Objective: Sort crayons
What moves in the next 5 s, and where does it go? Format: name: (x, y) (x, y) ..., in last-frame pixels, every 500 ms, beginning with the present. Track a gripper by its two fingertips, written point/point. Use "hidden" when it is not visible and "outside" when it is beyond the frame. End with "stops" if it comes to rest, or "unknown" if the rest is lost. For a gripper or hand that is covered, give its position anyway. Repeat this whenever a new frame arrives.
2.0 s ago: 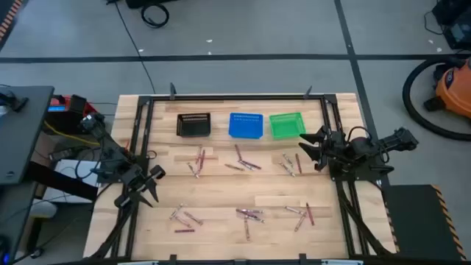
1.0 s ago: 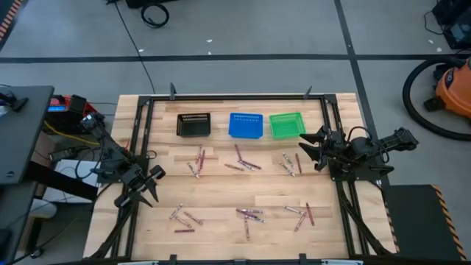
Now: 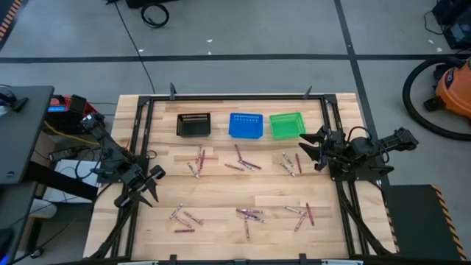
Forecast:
robot's left gripper: (156, 203)/(151, 208) (157, 203)/(151, 208) (167, 190)/(163, 195) (173, 178)/(170, 184) (176, 158)/(176, 164) (175, 153)/(175, 158) (174, 141)/(175, 144) (176, 139)/(176, 139) (176, 140)/(176, 141) (176, 139)/(176, 140) (170, 130)/(171, 131)
robot's right gripper: (298, 143)/(299, 135) (298, 143)/(299, 135) (298, 143)/(299, 135) (298, 143)/(300, 134) (303, 135)/(304, 127) (304, 132)/(304, 128) (306, 127)/(306, 126) (308, 121)/(309, 120) (312, 118)/(312, 117) (299, 129)/(300, 127) (295, 141)/(296, 136)

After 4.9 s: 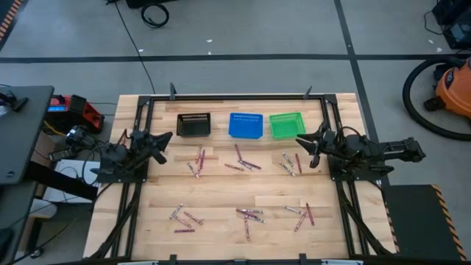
robot's left gripper: (172, 133)/(173, 133) (175, 137)/(175, 138) (176, 147)/(176, 148) (182, 156)/(182, 157) (184, 161)/(184, 162) (183, 161)/(184, 162) (184, 161)/(184, 162) (184, 161)/(184, 162) (183, 161)/(184, 162) (184, 161)/(184, 162) (184, 154)/(184, 155)
robot's right gripper: (295, 140)/(296, 136) (289, 147)/(291, 143) (282, 150)/(283, 146) (284, 159)/(286, 155) (281, 168)/(283, 165) (283, 170)/(286, 167) (284, 168)/(286, 165) (285, 169)/(287, 166) (286, 168)/(286, 168) (282, 163)/(283, 163) (282, 138)/(282, 138)

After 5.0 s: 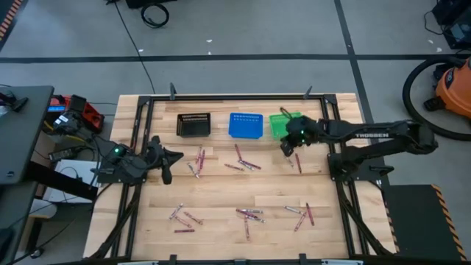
robot's left gripper: (184, 154)/(184, 155) (184, 153)/(184, 154) (185, 151)/(185, 152) (185, 151)/(185, 152) (185, 152)/(186, 153) (192, 164)/(193, 168) (195, 184)/(195, 188) (198, 199)/(198, 203) (195, 211)/(194, 216) (190, 213)/(189, 218) (191, 213)/(189, 218)
robot's right gripper: (282, 138)/(282, 138) (284, 124)/(284, 123) (284, 127)/(285, 125) (284, 125)/(286, 122) (278, 125)/(281, 121) (271, 127)/(273, 122) stops

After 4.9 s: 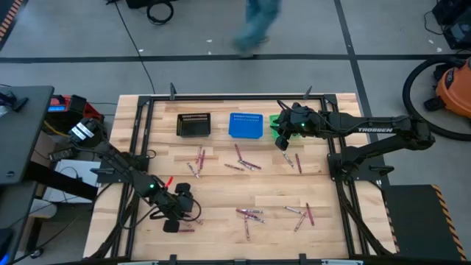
light pink crayon: (183, 222) (183, 222) (183, 222) (184, 223) (186, 225) (188, 228) (188, 230) (187, 232) (185, 234) hidden hidden
robot's left gripper: (191, 213)/(189, 218) (193, 214)/(192, 218) (193, 210)/(192, 215) (193, 216)/(192, 221) (191, 214)/(189, 219) (189, 218)/(188, 223) (187, 221)/(186, 225) (185, 230)/(184, 234) stops

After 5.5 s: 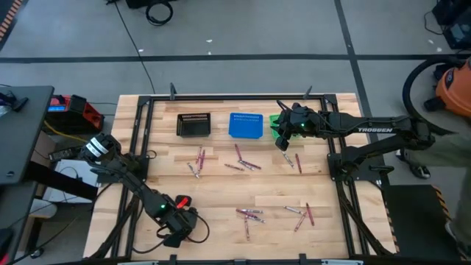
light pink crayon: hidden hidden hidden (184, 235) hidden hidden hidden hidden hidden (174, 236) (174, 236)
robot's left gripper: (186, 224)/(185, 229) (185, 227)/(184, 232) (185, 231)/(184, 236) (186, 231)/(184, 236) (189, 233)/(187, 238) (187, 233)/(186, 238) (188, 231)/(187, 236) (188, 221)/(187, 223) (188, 220)/(187, 222) (193, 213)/(193, 214) (202, 182)/(202, 182)

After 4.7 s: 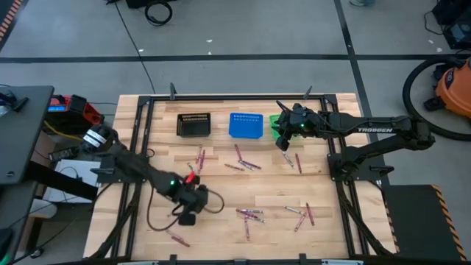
robot's left gripper: (199, 205)/(199, 205) (202, 166)/(202, 166) (197, 135)/(197, 135) (197, 124)/(197, 124) (197, 123)/(197, 125) (197, 124)/(197, 126) (197, 124)/(197, 126) (201, 121)/(202, 126) (206, 125)/(206, 130) (202, 136)/(202, 142) (195, 138)/(195, 143)
robot's right gripper: (272, 128)/(274, 123) (272, 128)/(274, 123) (272, 128)/(274, 123) (272, 127)/(275, 122) (272, 127)/(274, 122) (273, 125)/(275, 121) (272, 126)/(275, 121) (272, 128)/(274, 122) (256, 132)/(259, 127) (246, 141)/(248, 136) (238, 148)/(241, 143)

